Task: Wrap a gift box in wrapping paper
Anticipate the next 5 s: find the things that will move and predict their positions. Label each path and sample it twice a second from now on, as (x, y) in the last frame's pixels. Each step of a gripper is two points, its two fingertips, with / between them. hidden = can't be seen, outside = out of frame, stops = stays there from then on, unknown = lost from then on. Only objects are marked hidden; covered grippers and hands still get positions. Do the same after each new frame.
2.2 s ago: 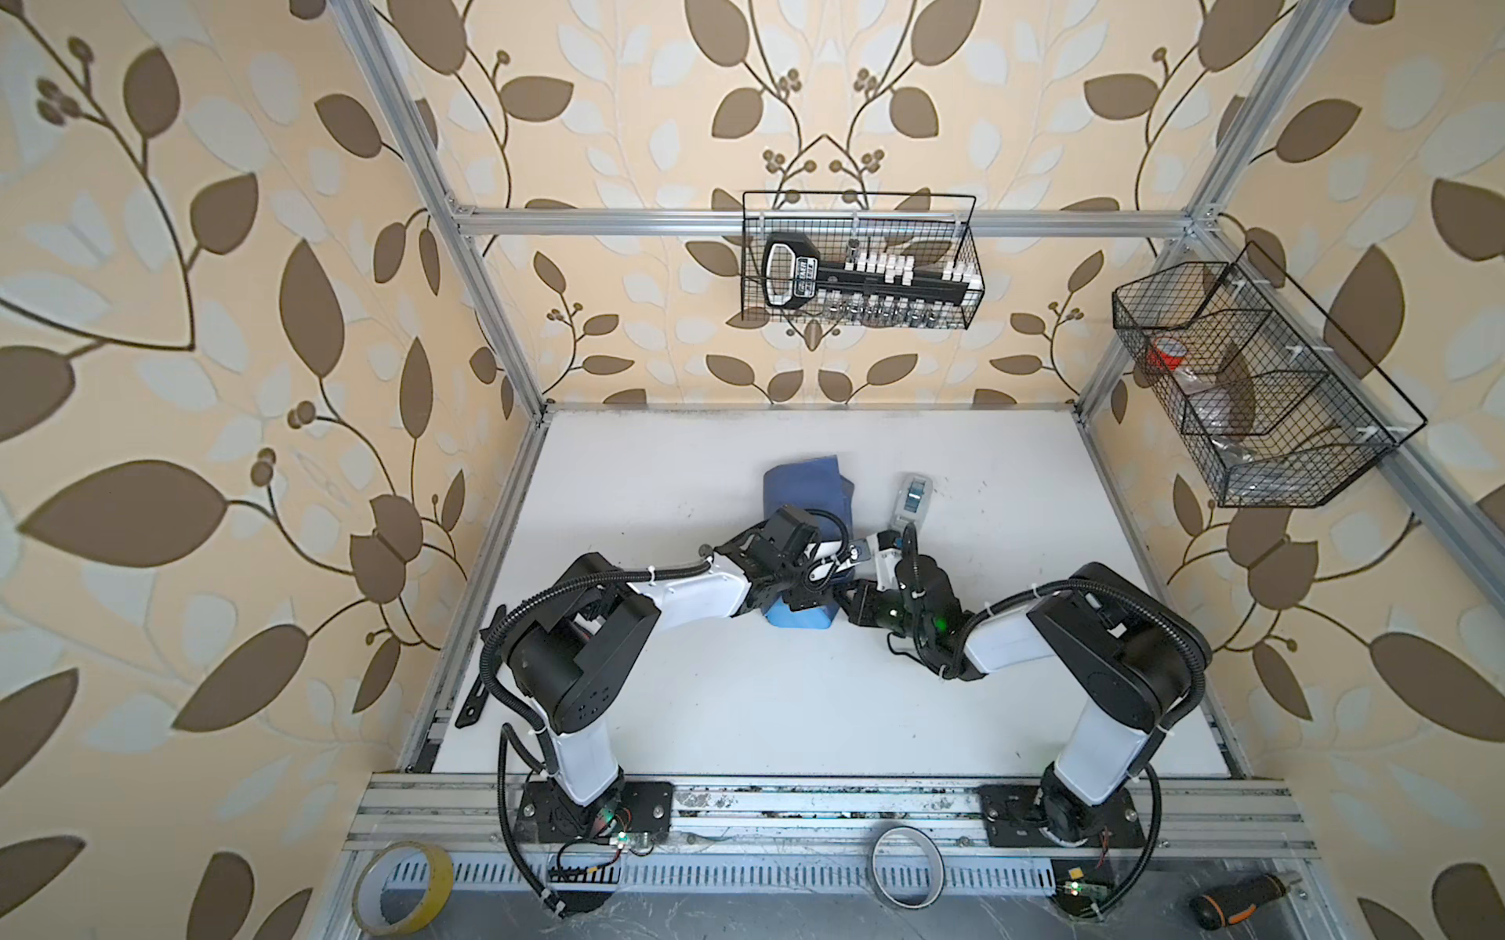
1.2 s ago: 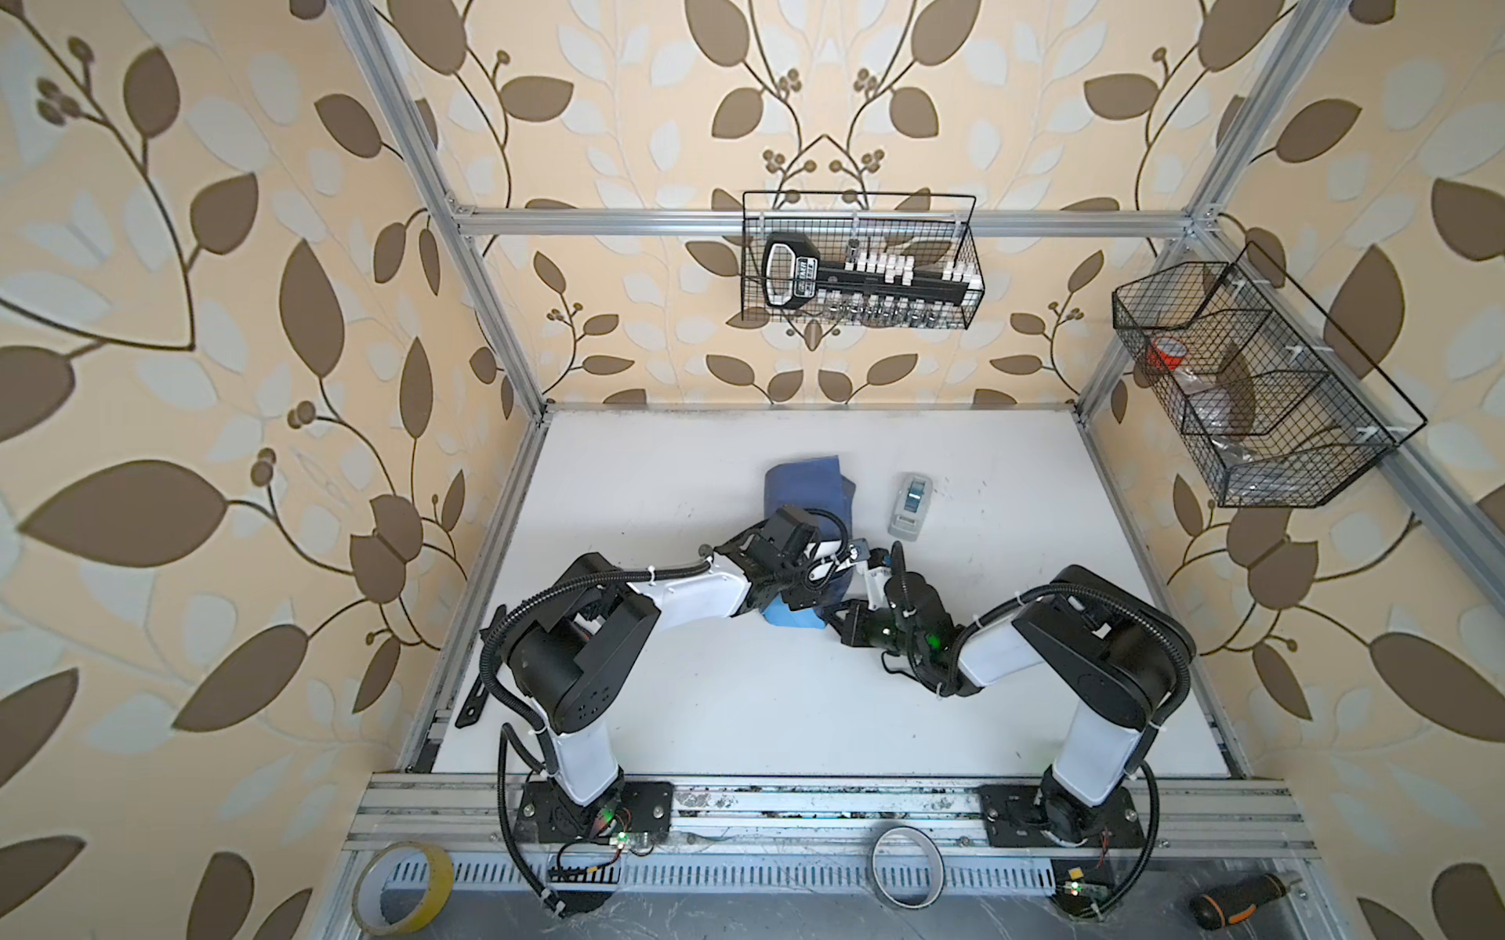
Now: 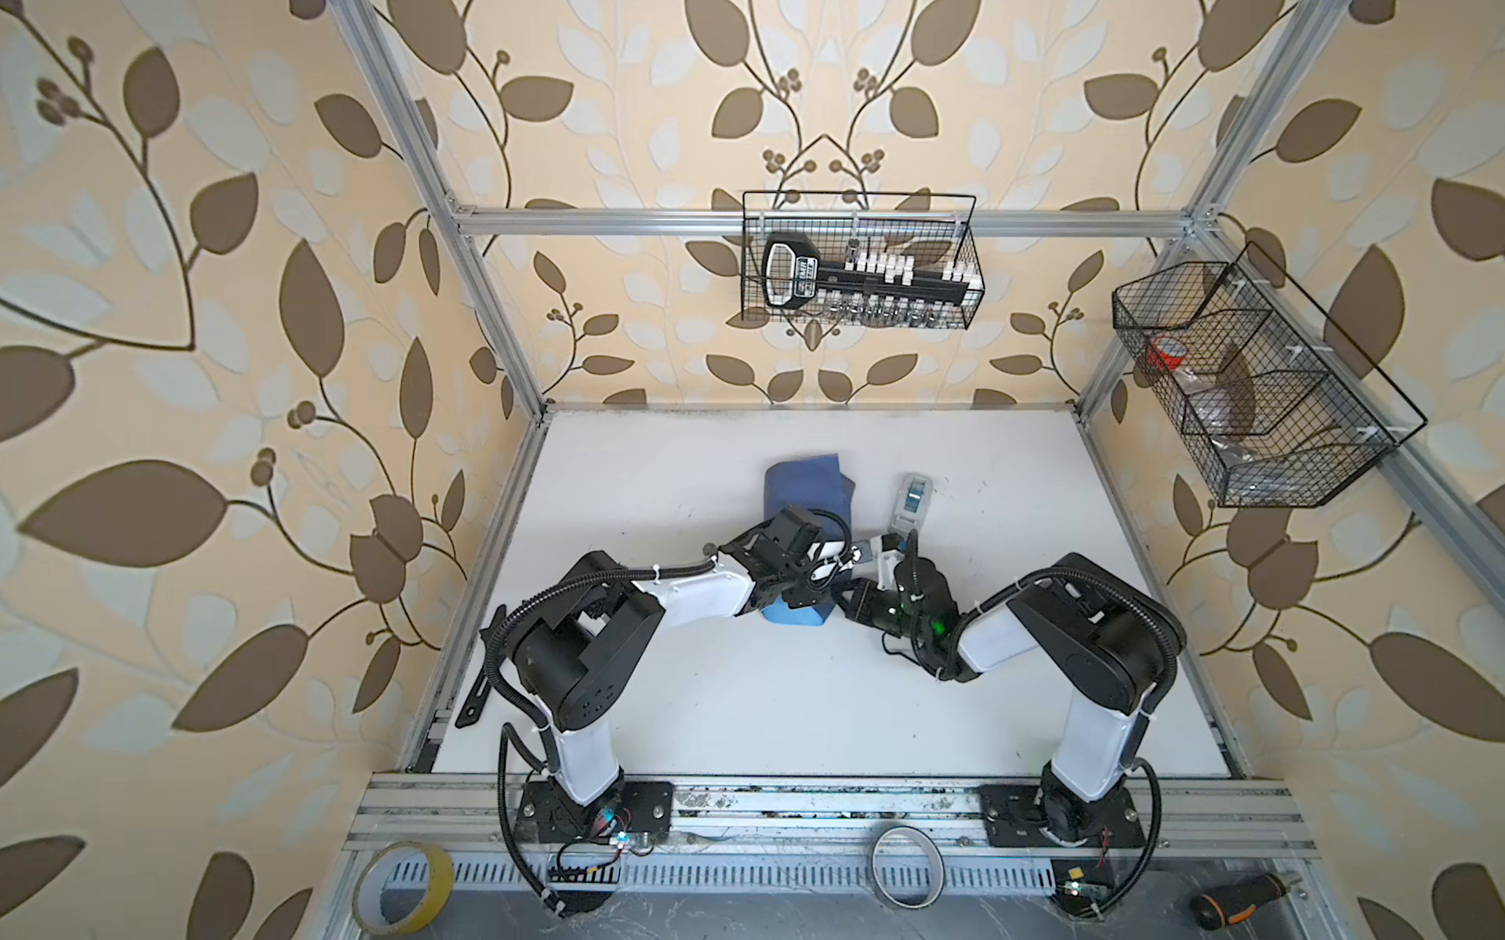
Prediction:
robot's left gripper: (811, 534)/(822, 582) (810, 529)/(820, 574) (808, 527)/(818, 573) (809, 528)/(818, 574) (809, 528)/(819, 574) (809, 528)/(819, 574) (809, 528)/(819, 574) (809, 527)/(819, 574) (808, 527)/(819, 574) (808, 534)/(825, 588) (751, 533)/(798, 566)
robot's right gripper: (830, 589)/(834, 590) (834, 593)/(838, 594) (831, 585)/(834, 587) (826, 584)/(830, 586) (820, 602)/(823, 603) (835, 580)/(838, 581) (818, 612)/(821, 613) (835, 593)/(837, 594) (833, 585)/(836, 586) (845, 580)/(850, 583) (845, 554)/(867, 554)

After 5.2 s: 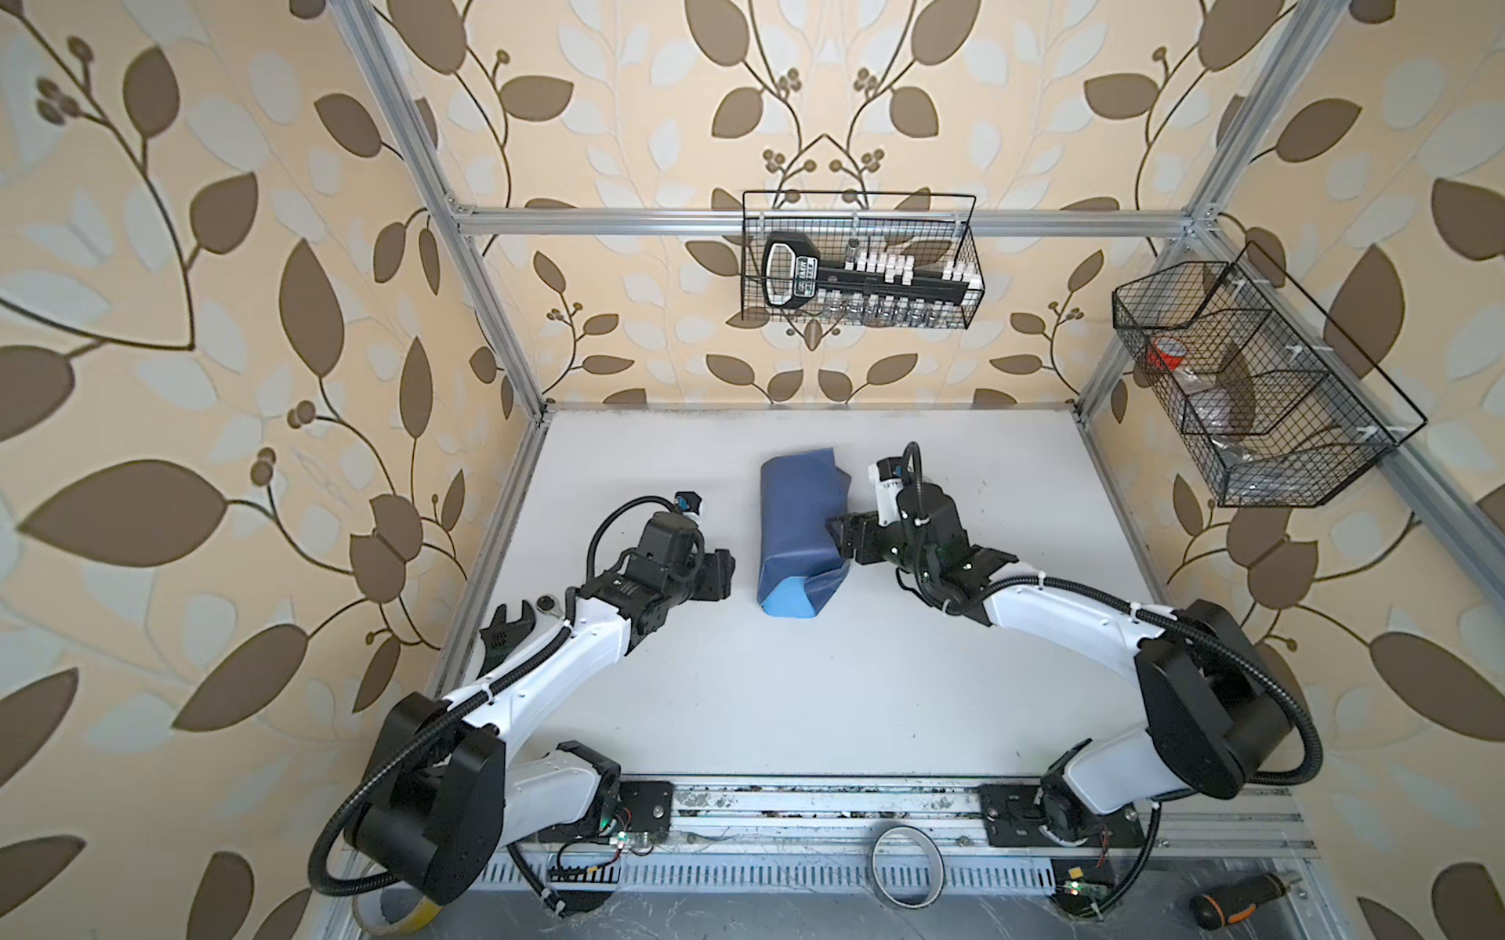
robot's left gripper: (698, 564)/(733, 565) (736, 594)/(745, 593) (760, 587)/(766, 587) (782, 592)/(787, 591) (786, 589)/(792, 588) (783, 581)/(791, 580) (780, 581)/(788, 581) (787, 595)/(793, 596) (789, 605)/(794, 605) (766, 580)/(771, 580) (784, 603)/(790, 604)
robot's right gripper: (827, 521)/(865, 517) (805, 520)/(841, 508) (806, 531)/(838, 519) stops

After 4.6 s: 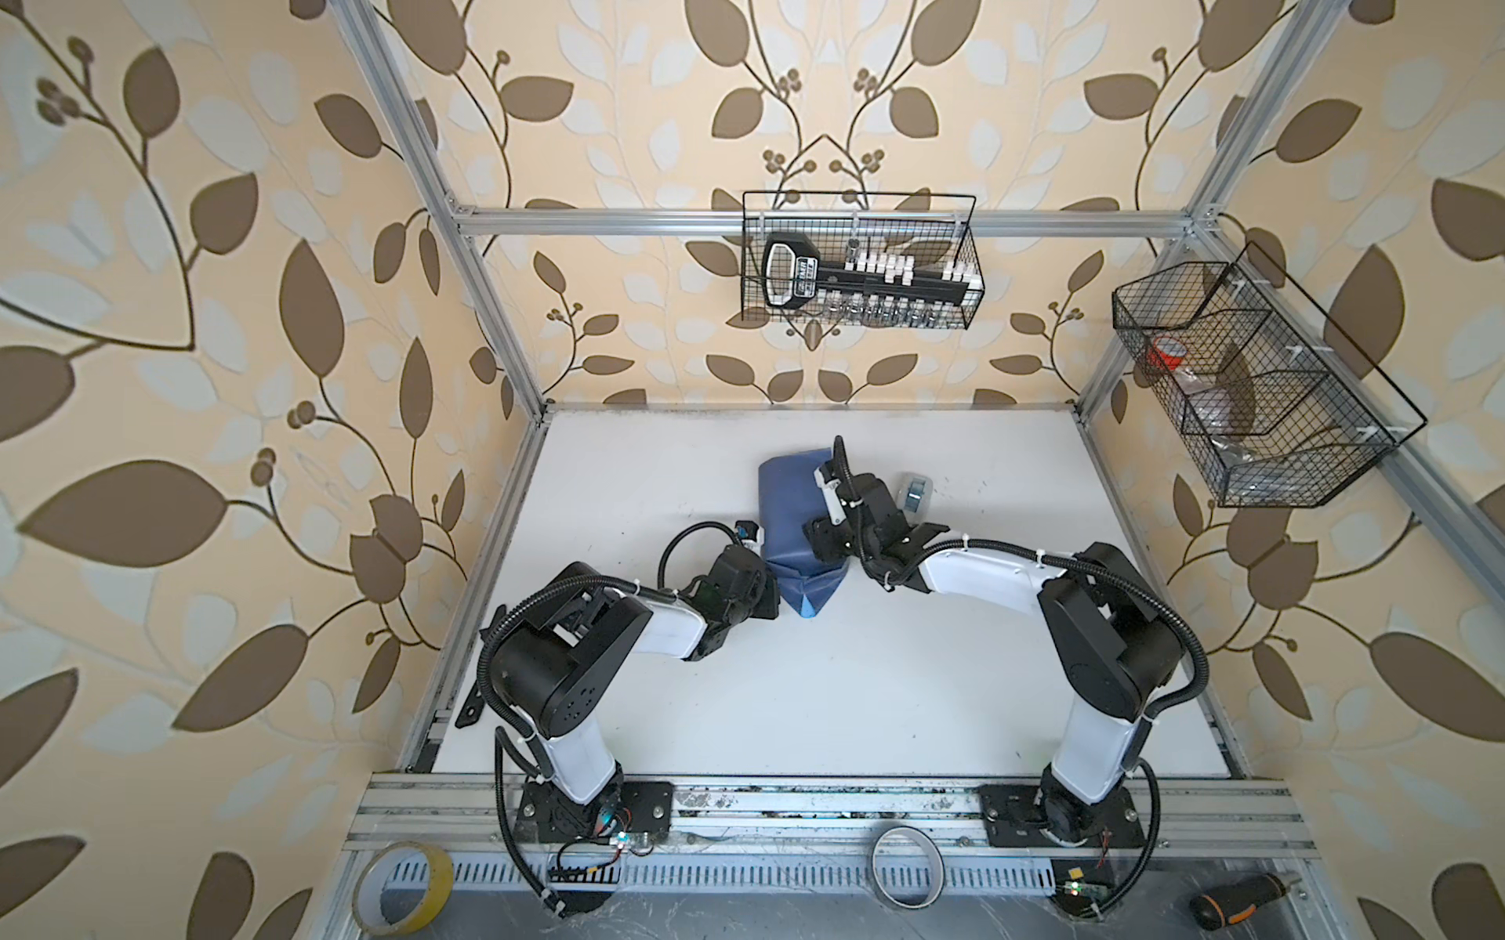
robot's left gripper: (768, 581)/(774, 582) (790, 608)/(796, 610) (788, 616)/(798, 618) (756, 595)/(785, 593) (781, 601)/(806, 600) (791, 610)/(814, 615) (794, 609)/(807, 612) (802, 607)/(805, 607) (806, 603)/(807, 603) (809, 598)/(814, 600) (794, 601)/(814, 607)
robot's right gripper: (804, 529)/(833, 519) (804, 529)/(833, 519) (802, 529)/(831, 519) (804, 520)/(837, 509) (848, 601)/(881, 592) (864, 600)/(896, 594) (863, 602)/(894, 597) (853, 608)/(883, 603) (848, 622)/(871, 619) (838, 624)/(847, 624) (840, 622)/(850, 621)

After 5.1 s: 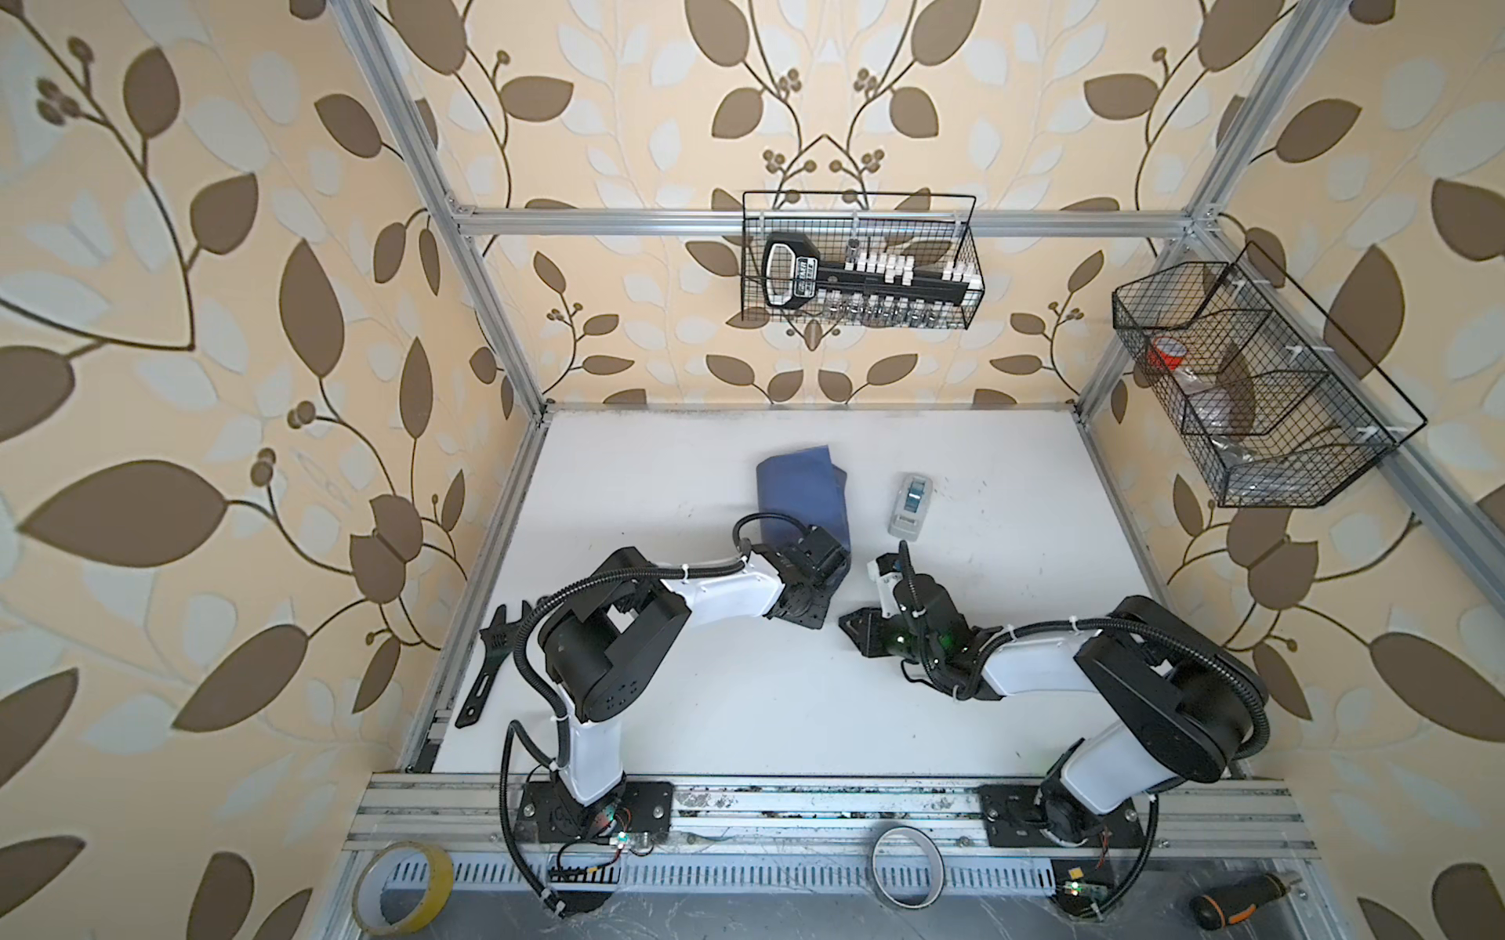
robot's left gripper: (791, 602)/(812, 609) (797, 600)/(809, 604) (804, 601)/(805, 601) (805, 598)/(806, 598) (805, 593)/(806, 593) (809, 586)/(810, 586) (807, 580)/(815, 583) (785, 541)/(811, 546) (797, 480)/(810, 481) (801, 486)/(809, 487) (802, 492)/(809, 493)
robot's right gripper: (840, 622)/(850, 622) (841, 623)/(851, 622) (841, 622)/(850, 622) (829, 617)/(837, 618) (820, 607)/(826, 609) (819, 602)/(825, 603) (822, 588)/(827, 589) (822, 583)/(826, 583) stops

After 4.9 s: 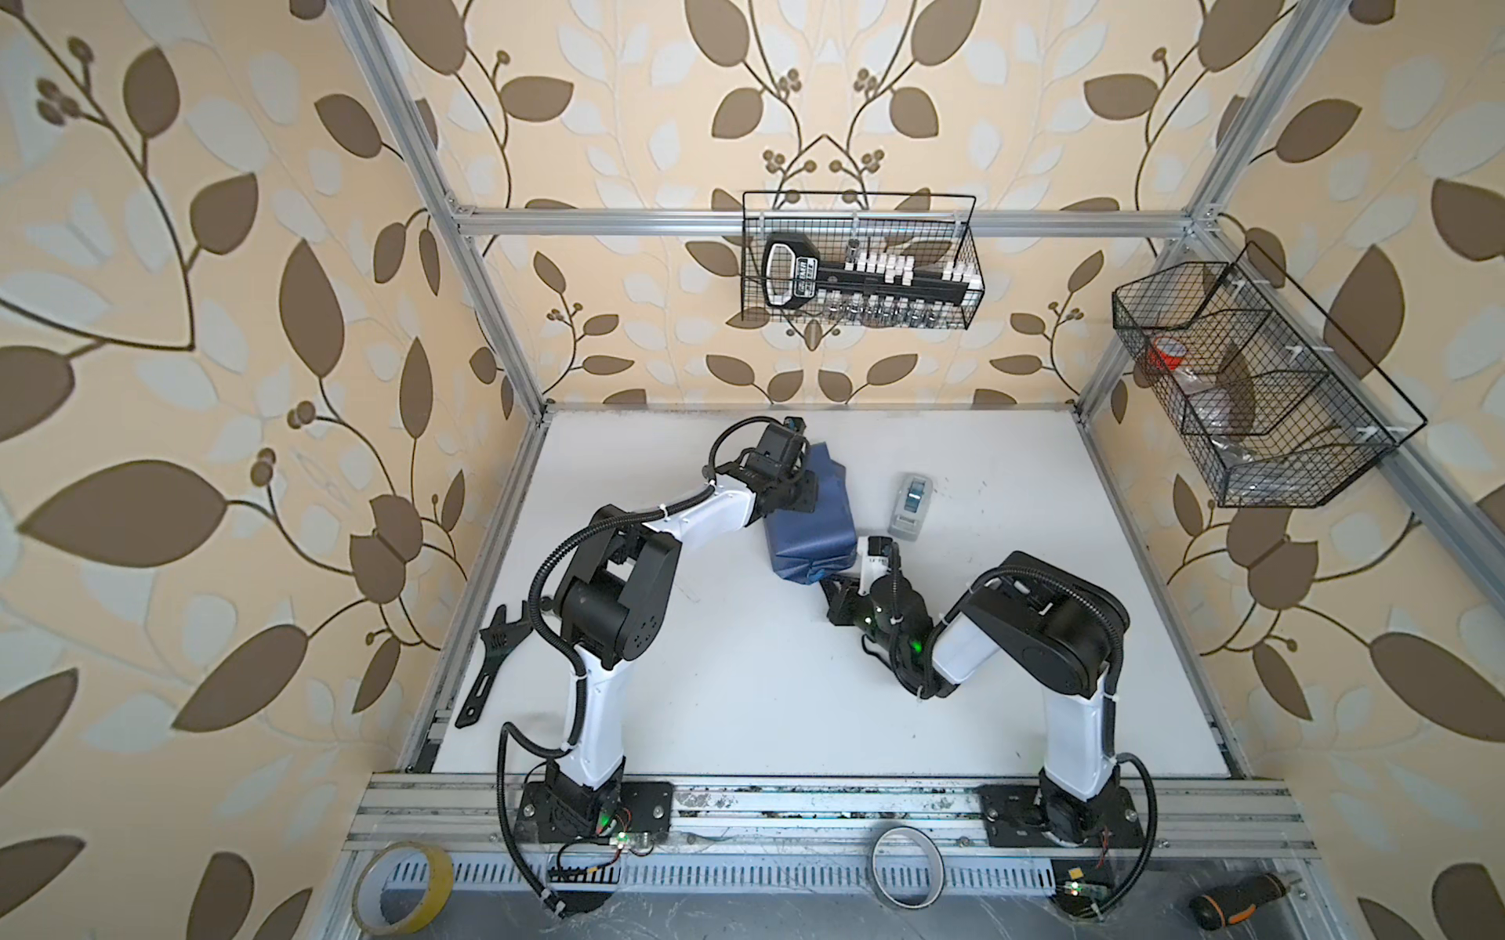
robot's left gripper: (802, 491)/(809, 492) (803, 492)/(809, 493) (803, 492)/(809, 493) (803, 492)/(809, 493) (803, 492)/(809, 493) (802, 492)/(810, 494) (801, 493)/(822, 498) (780, 513)/(809, 519) (782, 566)/(802, 574) (799, 568)/(816, 577) (808, 565)/(816, 569)

